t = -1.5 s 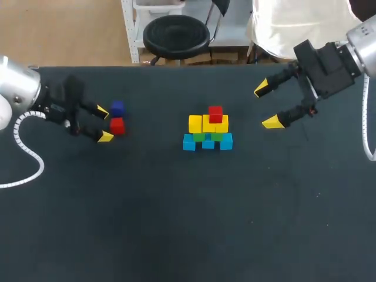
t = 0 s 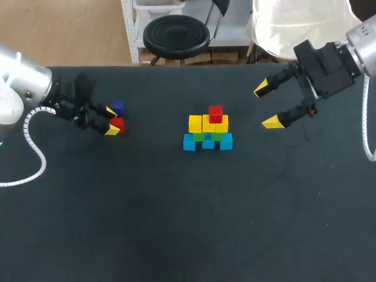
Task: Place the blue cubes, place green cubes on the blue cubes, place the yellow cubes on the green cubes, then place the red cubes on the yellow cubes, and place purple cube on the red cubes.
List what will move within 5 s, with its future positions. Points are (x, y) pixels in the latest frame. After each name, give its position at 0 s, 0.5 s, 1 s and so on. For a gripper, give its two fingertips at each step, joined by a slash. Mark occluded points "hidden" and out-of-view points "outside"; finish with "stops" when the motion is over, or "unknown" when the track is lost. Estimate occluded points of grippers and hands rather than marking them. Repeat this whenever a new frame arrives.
red cube: (117, 126) (118, 127) (127, 117) (130, 115) (132, 115) (139, 111) (159, 110) (182, 114) (189, 114) (192, 114) (196, 115)
robot's left gripper: (114, 118)/(117, 131) (116, 121)/(117, 128) (124, 111)/(125, 118) (132, 107)/(132, 115) (131, 108)/(131, 116) (132, 107)/(133, 115) (156, 104)/(155, 113) (186, 107)/(185, 116) (188, 106)/(187, 116) (194, 107)/(193, 116) (199, 108)/(198, 117)

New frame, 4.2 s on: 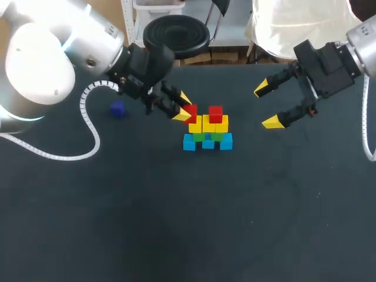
red cube: (189, 114) (193, 114) (198, 115) (201, 116) (201, 118) (199, 117) (200, 115) stops
robot's left gripper: (189, 106)/(188, 116) (197, 108)/(196, 117) (198, 107)/(197, 116) (199, 109)/(200, 118) (199, 111)/(200, 120) (197, 110)/(198, 119) (198, 107)/(198, 116) stops

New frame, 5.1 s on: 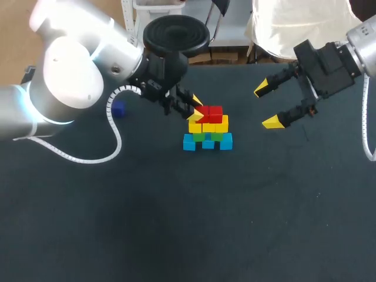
robot's left gripper: (200, 108)/(200, 116) (199, 101)/(202, 122) (194, 92)/(192, 117) (173, 84)/(174, 107) (146, 80)/(151, 103) (144, 80)/(149, 104) (129, 67)/(125, 94) (125, 66)/(117, 92) (127, 71)/(118, 98) (111, 92)/(102, 116) (110, 97)/(104, 120)

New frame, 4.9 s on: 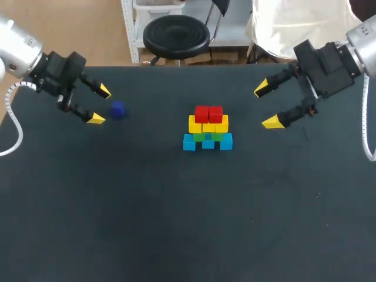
purple cube: (117, 109) (117, 109) (117, 109) (117, 109) (117, 109) (117, 110) (117, 111) (117, 112) (122, 106) (127, 100) (136, 94)
robot's left gripper: (108, 97)/(103, 120) (118, 97)/(112, 119) (119, 98)/(115, 118) (119, 97)/(115, 117) (119, 101)/(116, 121) (119, 103)/(117, 118) (119, 102)/(116, 120) (116, 105)/(116, 116) (116, 106)/(115, 117) (119, 105)/(119, 111) (136, 83)/(135, 91)

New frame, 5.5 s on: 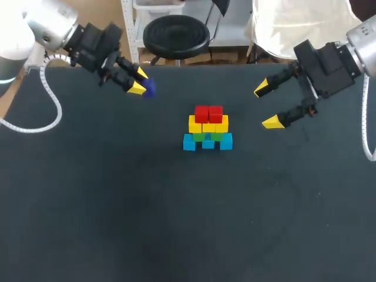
purple cube: (147, 88) (158, 88) (166, 92) (167, 92) (176, 96) (184, 99) (192, 103) (199, 104) (205, 104) (211, 106) (210, 108)
robot's left gripper: (146, 81)/(144, 89) (159, 83)/(155, 92) (166, 84)/(161, 93) (166, 84)/(161, 93) (166, 85)/(161, 94) (177, 93)/(175, 102) (193, 95)/(193, 104) (195, 98)/(194, 108) (205, 101)/(205, 110) stops

